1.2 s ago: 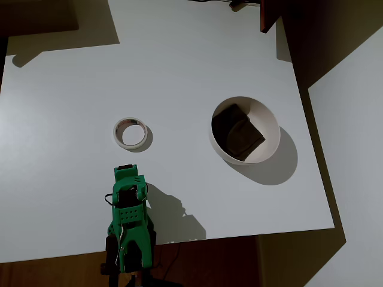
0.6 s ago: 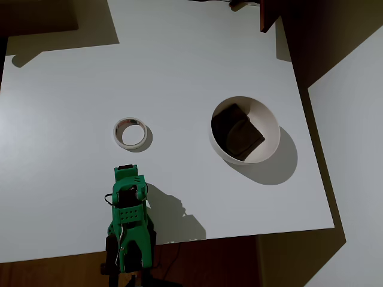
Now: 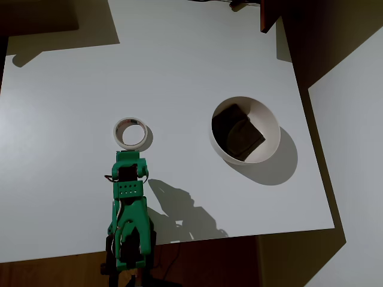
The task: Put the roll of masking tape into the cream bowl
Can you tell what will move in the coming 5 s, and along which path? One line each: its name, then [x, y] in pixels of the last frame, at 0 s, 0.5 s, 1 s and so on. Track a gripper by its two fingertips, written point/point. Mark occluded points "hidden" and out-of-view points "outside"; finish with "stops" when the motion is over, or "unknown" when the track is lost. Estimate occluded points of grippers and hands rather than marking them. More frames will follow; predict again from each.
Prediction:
roll of masking tape: [130, 133] [130, 133] [130, 133] [130, 133] [130, 133] [128, 133] [127, 129] [129, 121] [138, 126] [178, 120] [225, 108]
gripper: [129, 162]/[129, 162] [136, 152]/[136, 150] [138, 149]/[140, 136] [134, 146]/[137, 134] [130, 149]/[132, 137] [126, 149]/[128, 140] [125, 148]/[126, 145] [128, 138]/[128, 135] [135, 142]/[136, 140] [168, 134]/[169, 132] [210, 120]/[213, 118]

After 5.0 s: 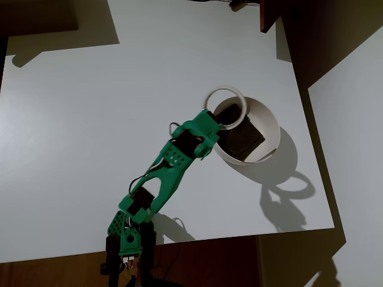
roll of masking tape: [225, 108] [254, 117] [254, 129] [251, 135] stops
gripper: [210, 120]/[213, 118] [242, 126]/[244, 125] [244, 137]/[246, 135] [247, 133]/[260, 127] [232, 126]/[232, 126] [181, 104]/[181, 104] [140, 103]/[140, 103] [126, 124]/[126, 124] [126, 141]/[126, 141] [126, 157]/[126, 157] [127, 168]/[127, 168]

